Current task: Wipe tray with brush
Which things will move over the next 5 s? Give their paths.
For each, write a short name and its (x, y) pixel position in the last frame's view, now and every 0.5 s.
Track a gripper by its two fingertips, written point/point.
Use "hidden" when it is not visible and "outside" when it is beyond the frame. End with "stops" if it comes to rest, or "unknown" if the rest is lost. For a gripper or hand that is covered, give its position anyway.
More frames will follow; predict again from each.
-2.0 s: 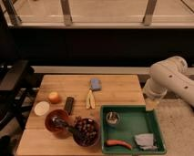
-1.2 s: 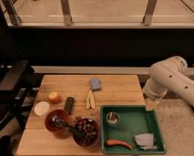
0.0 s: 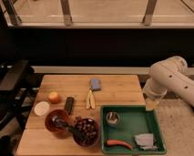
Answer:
robot's right gripper: (149, 111)/(145, 93) (141, 110)/(136, 93) (120, 108)/(118, 91) (117, 108)/(116, 90) (113, 111)/(110, 93) (92, 120)/(86, 102) (84, 124)/(78, 105) (83, 124)/(77, 105) (71, 124)/(66, 105) (65, 126)/(60, 109) (62, 128)/(62, 110)

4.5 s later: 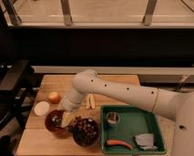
black-handled brush: (68, 128) (68, 128) (68, 128) (68, 128) (68, 128) (67, 128) (67, 128) (66, 124) (70, 115) (82, 104) (94, 93)
red-brown bowl: (57, 121) (57, 121) (57, 121) (57, 121) (57, 121) (56, 123) (55, 124) stops
robot's right gripper: (65, 126)/(60, 109) (62, 128)/(62, 110) (63, 128)/(63, 110) (64, 130)/(65, 112) (63, 132)/(64, 116) (63, 134)/(63, 120) (62, 127)/(62, 125) (61, 123)/(61, 122) (65, 114)/(64, 113) (74, 98)/(74, 97) (92, 90)/(92, 89)

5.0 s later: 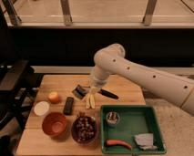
black-handled brush: (94, 93) (95, 93) (101, 94) (118, 96) (126, 102) (135, 108) (142, 115) (148, 122) (151, 128) (149, 127) (147, 125)
robot's right gripper: (92, 90)/(92, 89) (93, 90)/(93, 88) (98, 90)/(98, 89) (118, 93)/(118, 92) (135, 103)/(135, 102) (137, 106)/(137, 105) (142, 110)/(142, 108) (145, 116)/(146, 115) (149, 124)/(149, 123) (152, 119)/(152, 118) (143, 120)/(144, 119)

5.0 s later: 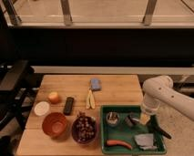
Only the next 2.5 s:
black-handled brush: (147, 125) (150, 123) (153, 121) (149, 123) (154, 132) (162, 127)
robot's right gripper: (143, 120)/(144, 119) (151, 127)/(151, 126) (151, 118)/(151, 117) (144, 117)/(144, 116) (148, 128)/(148, 127) (158, 120)/(158, 118)

